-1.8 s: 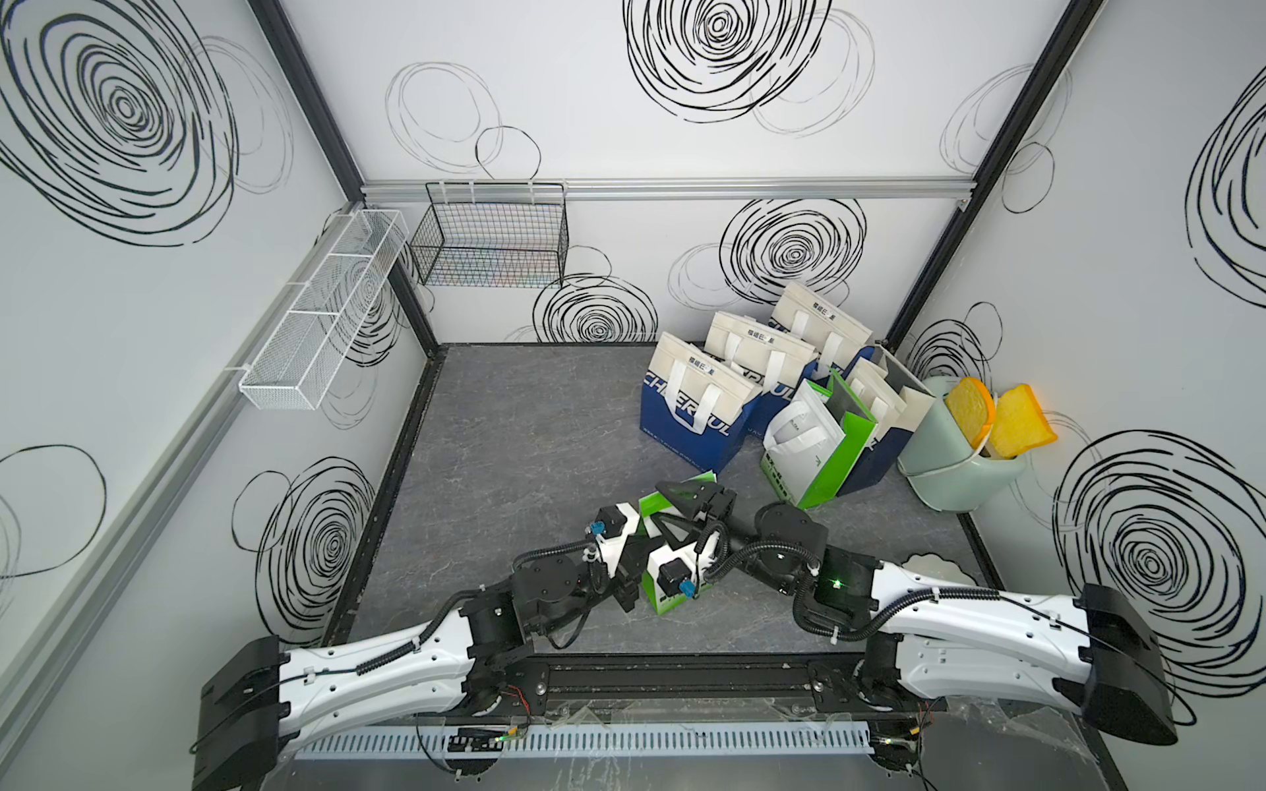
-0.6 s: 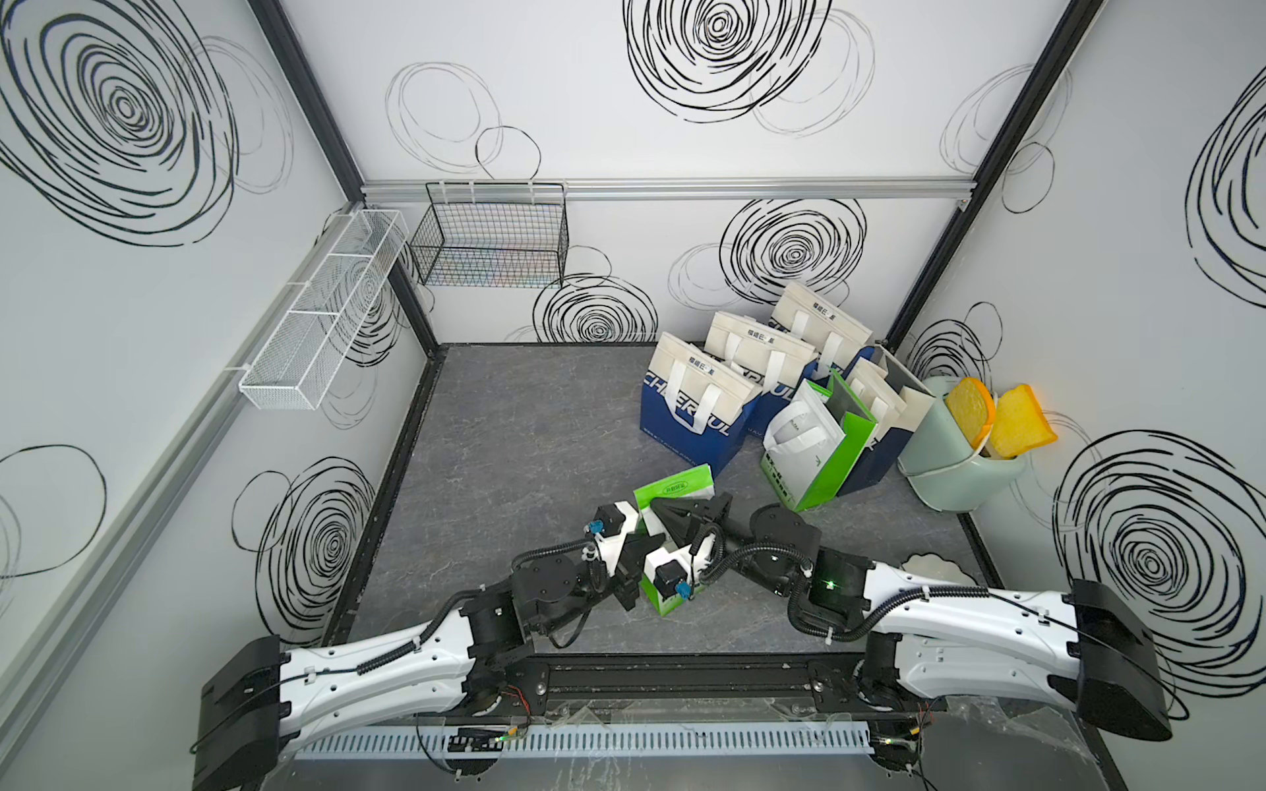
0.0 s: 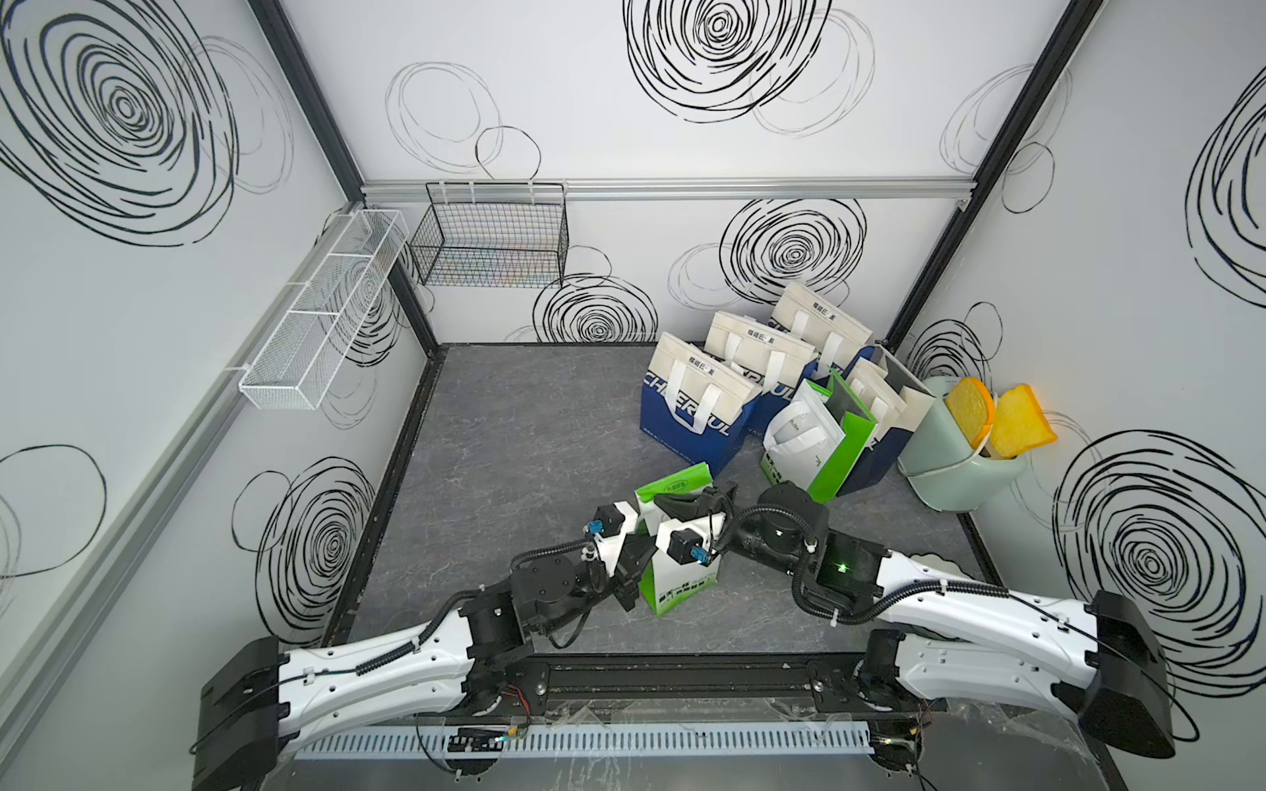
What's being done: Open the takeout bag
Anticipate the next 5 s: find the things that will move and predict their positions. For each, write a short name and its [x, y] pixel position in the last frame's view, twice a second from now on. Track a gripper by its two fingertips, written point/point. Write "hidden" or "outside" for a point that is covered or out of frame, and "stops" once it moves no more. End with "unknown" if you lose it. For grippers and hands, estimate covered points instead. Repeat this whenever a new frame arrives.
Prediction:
robot's right gripper: [657, 496]/[658, 495] [664, 476]/[664, 474] [667, 474]/[667, 473] [667, 474]/[667, 473] [666, 482]/[667, 474] [686, 488]/[689, 465] [713, 515]/[714, 490] [713, 505]/[713, 483] [711, 490]/[712, 472] [707, 486]/[707, 484] [703, 480]/[703, 479]

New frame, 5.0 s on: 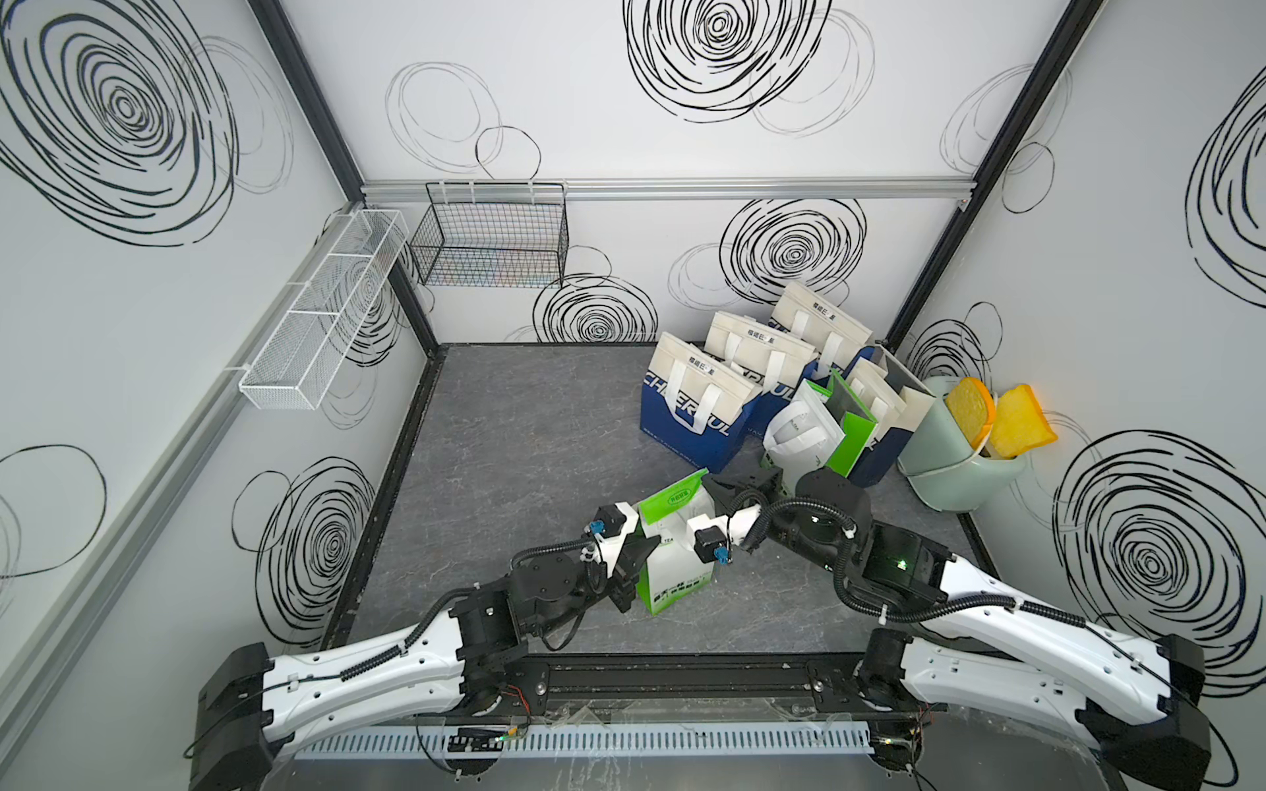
green and white takeout bag: [677, 540] [677, 540] [677, 539] [680, 534] [680, 535] [678, 536] [675, 536] [674, 536] [672, 536] [704, 520] [746, 499]
robot's left gripper: [659, 538]/[660, 539] [659, 538]/[660, 539] [659, 537]/[660, 539] [659, 539]/[660, 541] [659, 539]/[660, 541] [657, 539]/[658, 540] [633, 519]/[665, 551] [612, 509]/[649, 543] [595, 511]/[632, 545] stops
robot's right gripper: [703, 480]/[703, 479] [701, 481]/[701, 480] [699, 476]/[699, 475] [701, 462]/[701, 461] [700, 460]/[700, 458] [698, 464]/[710, 428] [693, 491]/[697, 444] [673, 508]/[672, 462] [667, 495]/[667, 461] [667, 471]/[667, 469] [737, 430]/[737, 429]

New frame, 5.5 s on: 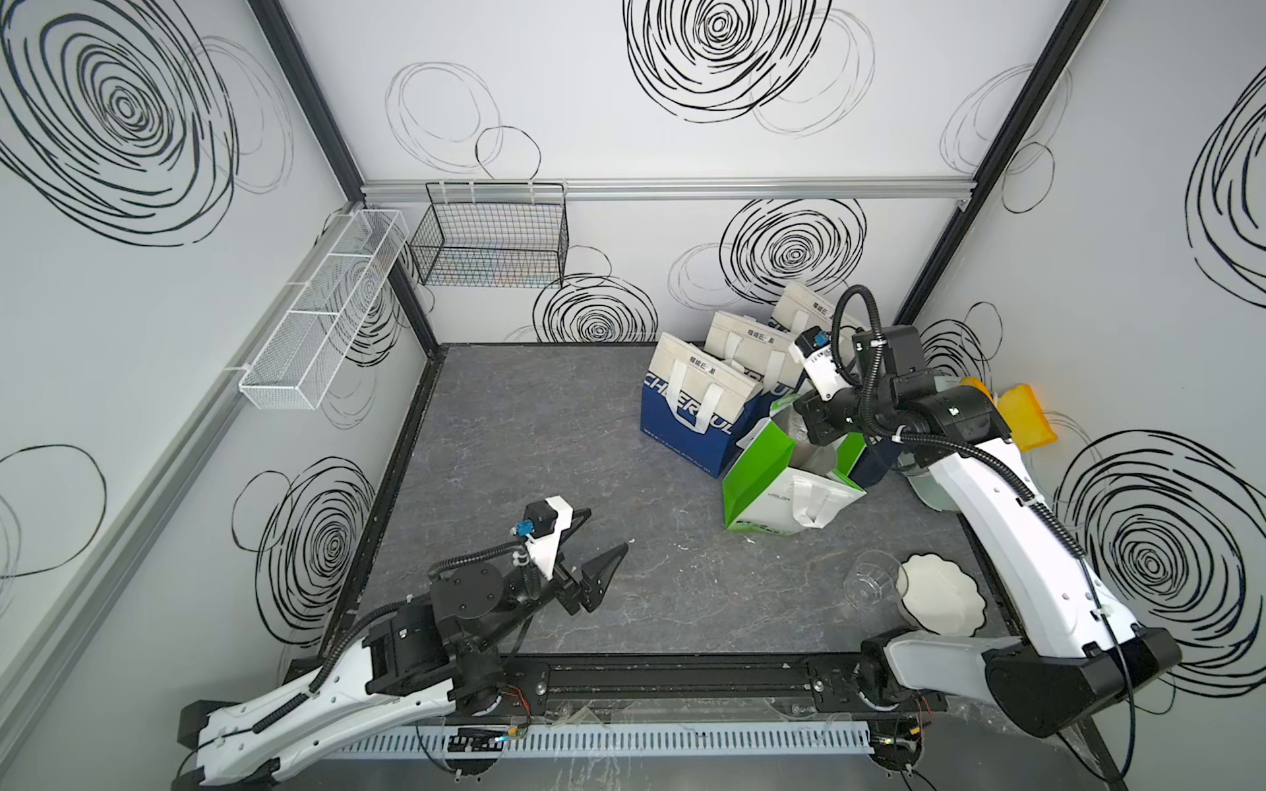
green and white takeout bag: [787, 479] [773, 465] [760, 457] stops
blue and cream takeout bag: [698, 403] [698, 403] [698, 403] [698, 403] [698, 403] [690, 407] [680, 411] [674, 436] [673, 494] [673, 531] [675, 539]
robot's left gripper: [590, 511]/[626, 545] [590, 512]/[626, 546] [591, 514]/[626, 547] [589, 514]/[625, 548] [589, 516]/[625, 549] [590, 517]/[625, 550] [589, 518]/[625, 551] [576, 512]/[613, 541] [569, 511]/[609, 539] [588, 523]/[627, 553] [602, 537]/[631, 560]
robot's right gripper: [797, 406]/[798, 405] [812, 392]/[813, 392] [787, 379]/[811, 373] [723, 353]/[748, 337] [708, 362]/[731, 349] [705, 371]/[719, 362] [704, 369]/[705, 368] [653, 398]/[654, 398] [655, 456]/[655, 455] [685, 501]/[685, 500] [690, 515]/[690, 514]

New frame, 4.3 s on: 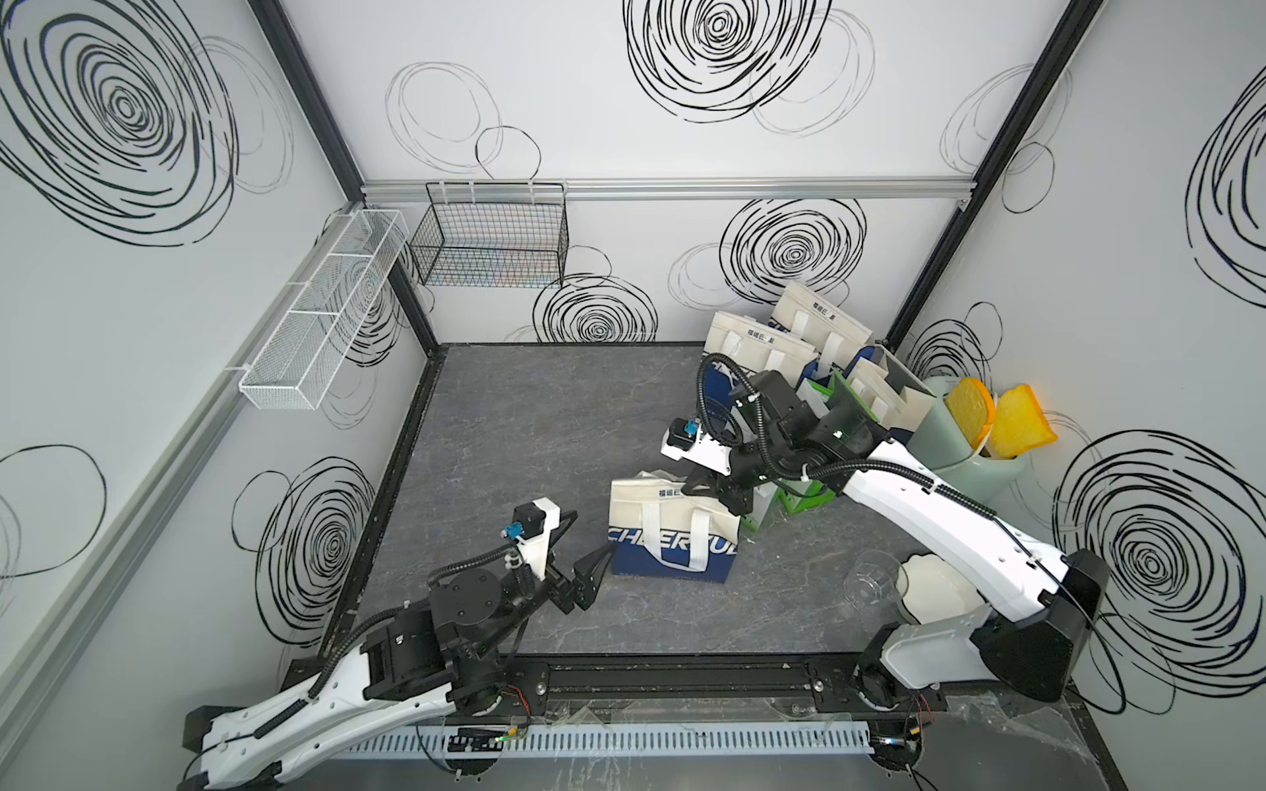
robot's left gripper: [576, 514]/[615, 543] [595, 531]/[631, 559] [620, 548]/[633, 563] [624, 557]/[625, 558] stops
robot's right gripper: [683, 491]/[683, 490] [688, 510]/[688, 509] [688, 517]/[688, 515] [677, 503]/[679, 459] [633, 561]/[633, 519] [622, 542]/[623, 510] [621, 526]/[623, 500] [622, 517]/[623, 507] [622, 514]/[622, 513] [627, 509]/[627, 508] [632, 490]/[632, 489]

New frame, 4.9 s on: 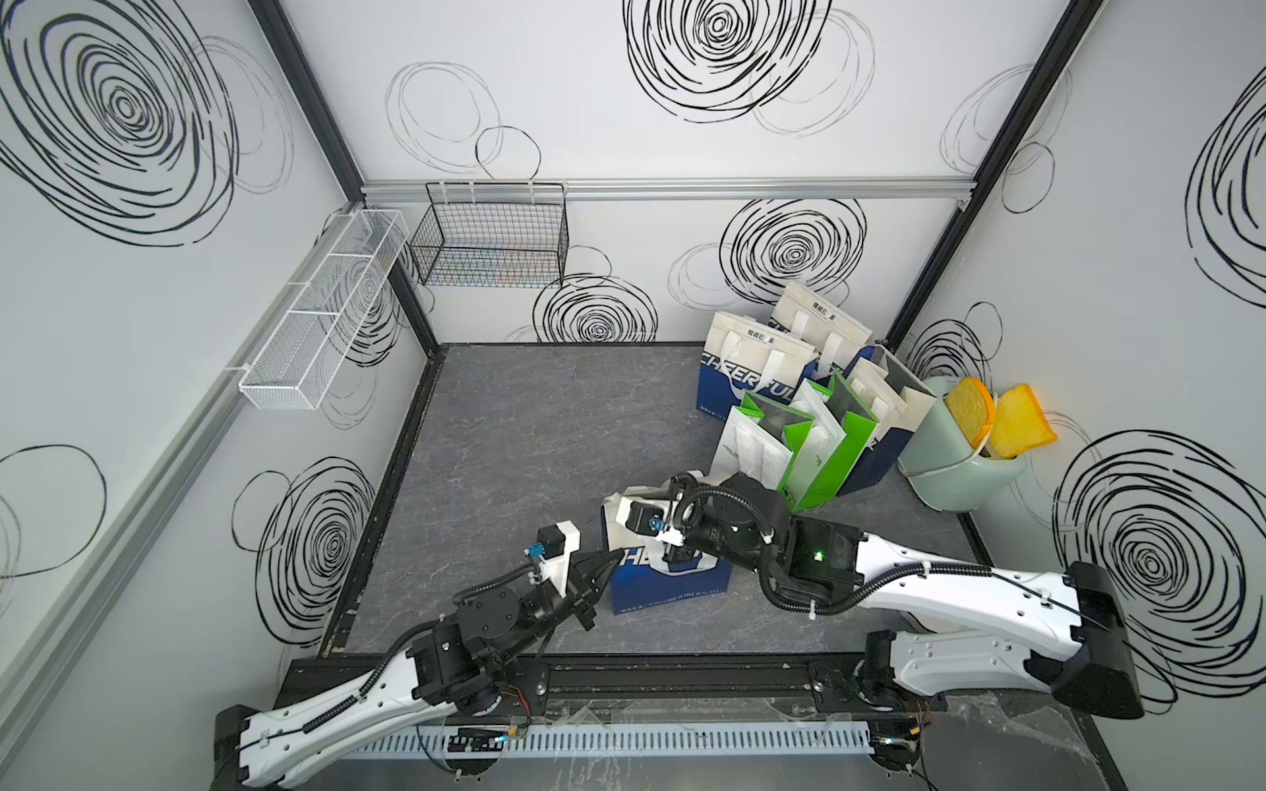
robot's right gripper: [629, 497]/[629, 496] [637, 485]/[637, 484] [642, 479]/[643, 478] [641, 446]/[646, 436] [676, 503]/[681, 477] [664, 537]/[666, 512] [660, 521]/[662, 501] [661, 515]/[662, 505] [660, 511]/[660, 509] [666, 501]/[667, 500] [669, 494]/[670, 493]

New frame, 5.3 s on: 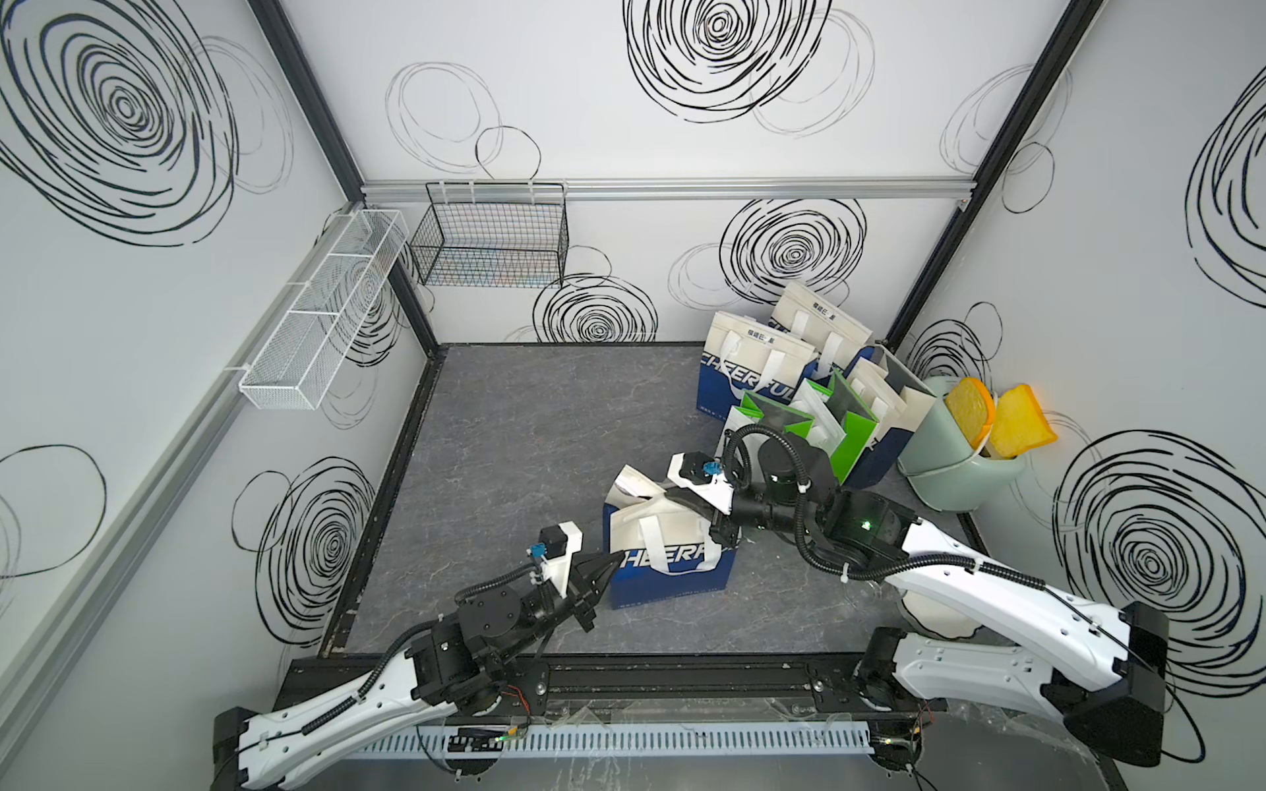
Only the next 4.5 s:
robot's right gripper: [668, 492]/[668, 491] [668, 491]/[669, 490] [670, 489]/[670, 488] [675, 451]/[675, 450] [689, 468]/[693, 449] [727, 525]/[729, 496] [723, 522]/[724, 495] [720, 513]/[722, 495] [719, 505]/[719, 502] [717, 498]/[717, 497]

